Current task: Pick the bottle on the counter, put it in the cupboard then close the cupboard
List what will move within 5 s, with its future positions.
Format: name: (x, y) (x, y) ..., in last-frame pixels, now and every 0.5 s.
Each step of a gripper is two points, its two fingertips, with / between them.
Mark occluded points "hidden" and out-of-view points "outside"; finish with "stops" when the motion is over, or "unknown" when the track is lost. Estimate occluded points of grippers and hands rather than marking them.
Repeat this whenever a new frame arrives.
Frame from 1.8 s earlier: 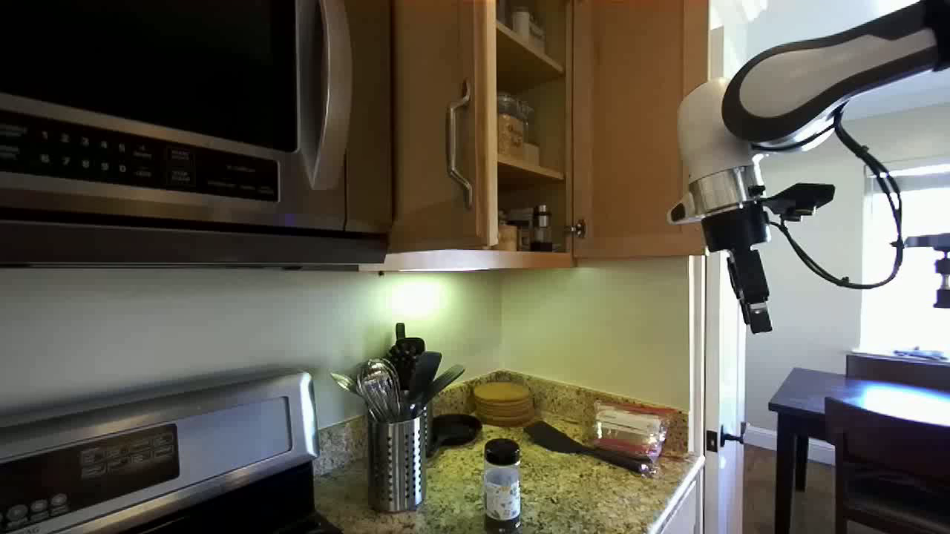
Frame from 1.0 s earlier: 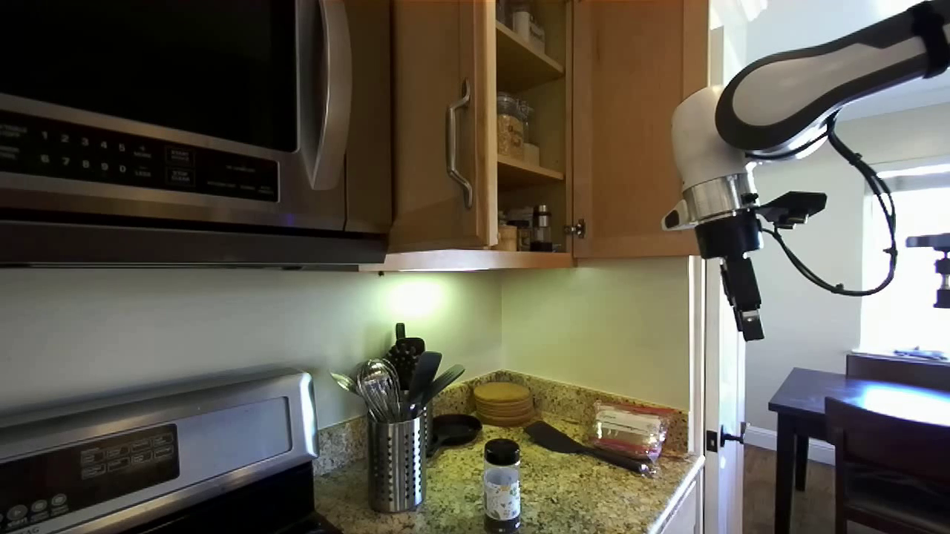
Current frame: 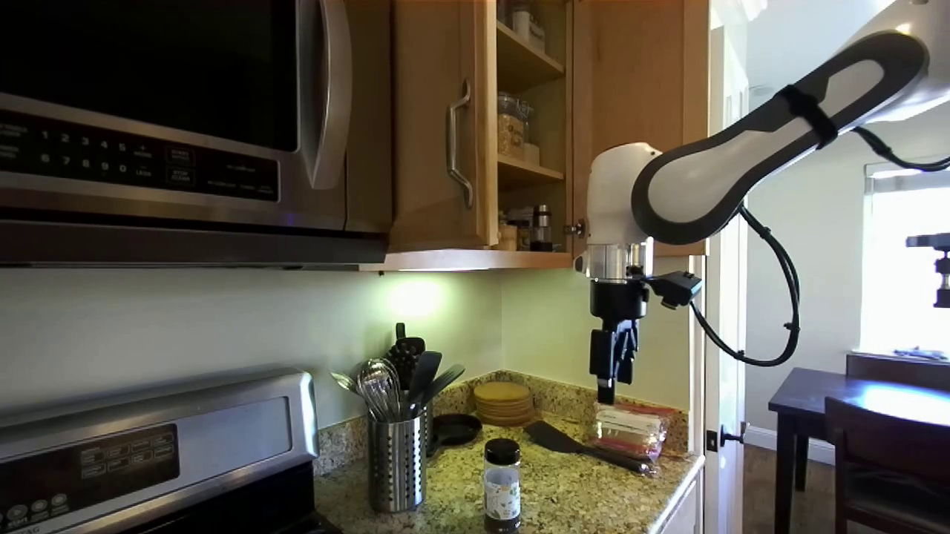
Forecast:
gripper: (623, 381)/(606, 400) (621, 380)/(604, 399) (592, 383)/(570, 403) (558, 416)/(532, 439) (536, 436)/(508, 458) (536, 435)/(507, 457) (533, 436)/(503, 456) (553, 460)/(524, 483) (550, 483)/(519, 506) (537, 483)/(505, 504) (523, 475)/(491, 492)

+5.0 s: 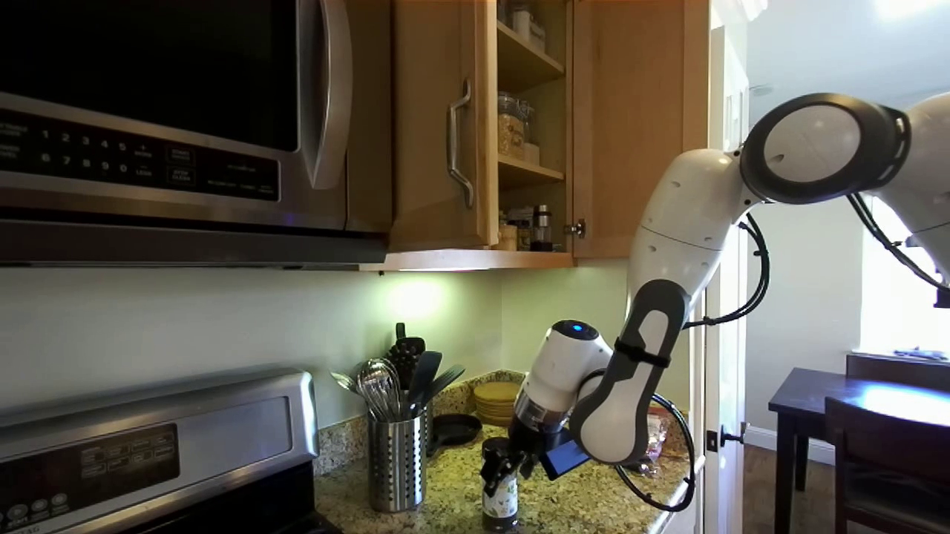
spice bottle with black cap: (499, 484) (497, 483) (496, 481) (487, 485) (483, 484) (488, 477) (496, 455) (502, 411) (509, 366) (498, 320) (481, 273)
gripper: (523, 475)/(491, 492) (513, 481)/(488, 495) (513, 468)/(481, 483) (506, 472)/(476, 484) (497, 478)/(474, 484) (498, 469)/(475, 474) (515, 461)/(493, 467) (525, 414)/(504, 419) (524, 365)/(505, 369) (513, 315)/(495, 318) (492, 265)/(473, 269)

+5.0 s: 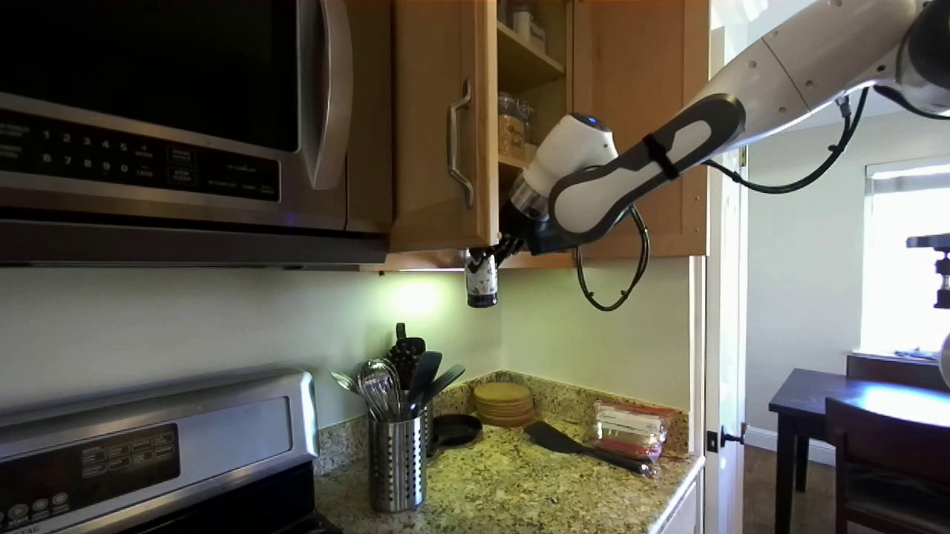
gripper: (492, 265)/(473, 269) (486, 220)/(466, 222) (486, 197)/(465, 195) (485, 211)/(465, 209) (474, 212)/(454, 209) (469, 198)/(449, 195) (455, 210)/(435, 207) (444, 216)/(424, 213) (450, 215)/(423, 212) (455, 216)/(425, 212) (463, 221)/(433, 220)

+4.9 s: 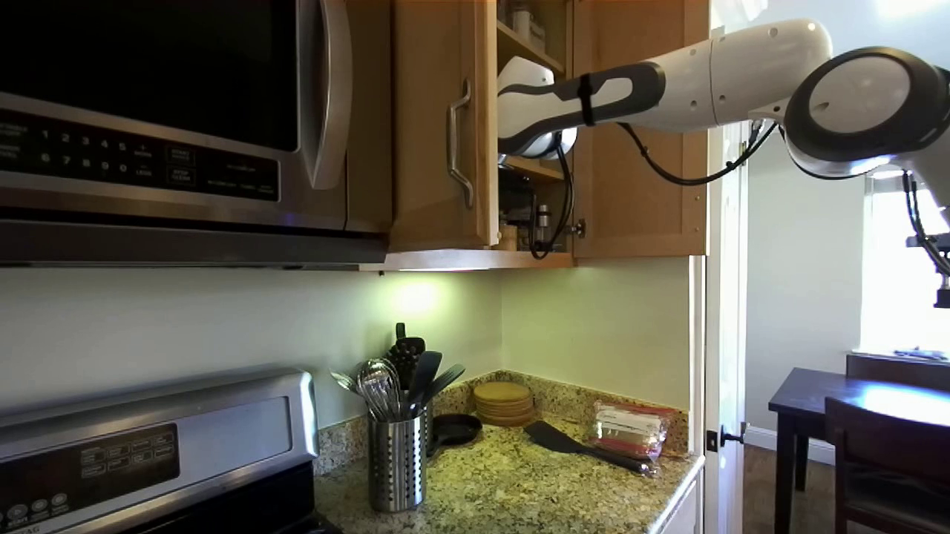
gripper: (462, 221)/(433, 219) (477, 242)/(448, 243) (508, 260)/(480, 264) (556, 324)/(531, 336) (593, 380)/(571, 398) (591, 380)/(570, 398) (594, 351)/(579, 360) (599, 305)/(593, 308) (583, 264)/(585, 263) (562, 232)/(573, 225) (544, 193)/(551, 176)

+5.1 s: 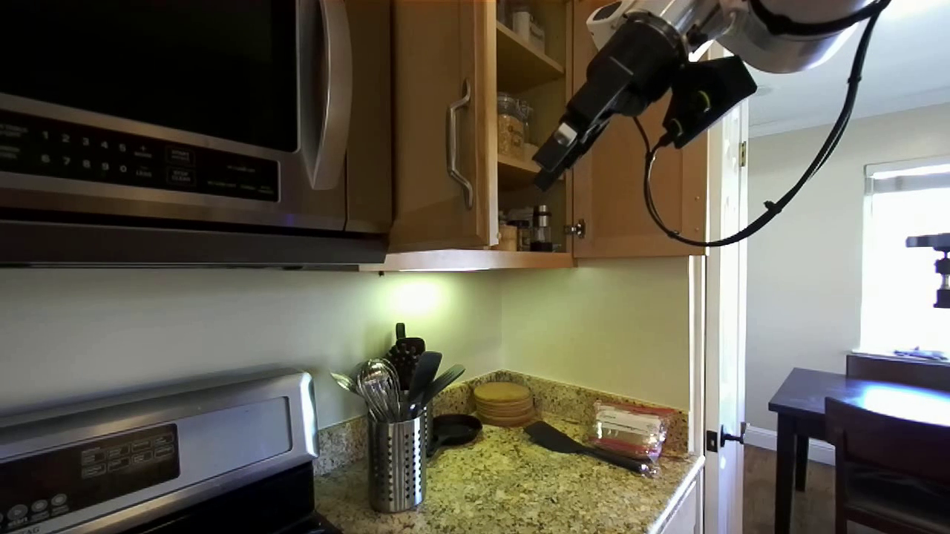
wooden cupboard door with metal handle: (444, 122) (444, 122) (444, 122) (444, 122) (458, 122) (474, 123) (485, 123) (470, 125) (466, 125) stops
gripper: (537, 185)/(540, 165) (519, 159)/(512, 126) (500, 146)/(484, 109) (483, 160)/(457, 137) (490, 160)/(465, 143) (539, 168)/(518, 160) (595, 201)/(571, 211) (609, 224)/(585, 241) (615, 273)/(596, 289) (622, 276)/(604, 291) (625, 274)/(606, 289)

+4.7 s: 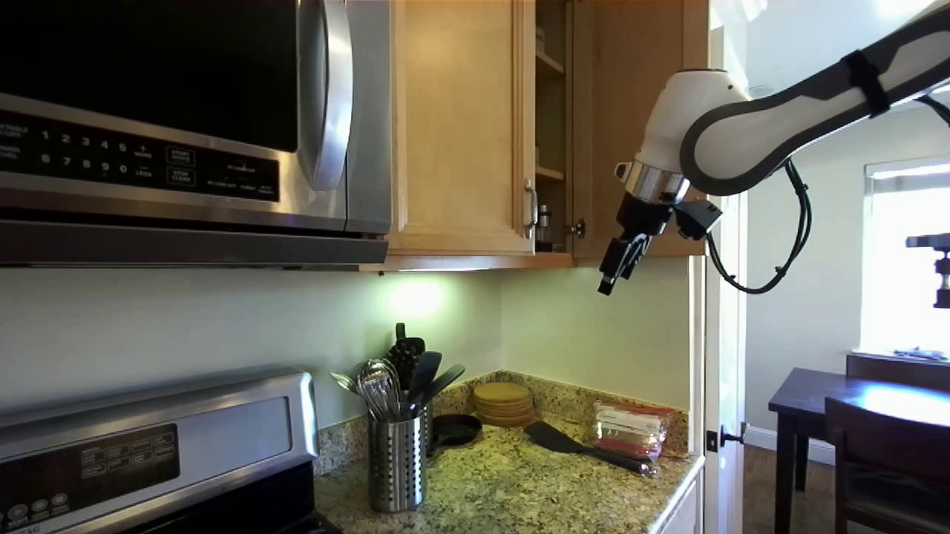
gripper: (622, 276)/(604, 291) (626, 273)/(607, 287) (632, 268)/(605, 280) (660, 261)/(629, 275) (693, 255)/(660, 272) (696, 255)/(662, 272) (710, 244)/(679, 258) (733, 238)/(703, 248) (733, 251)/(704, 257) (719, 256)/(693, 258) (705, 238)/(682, 240)

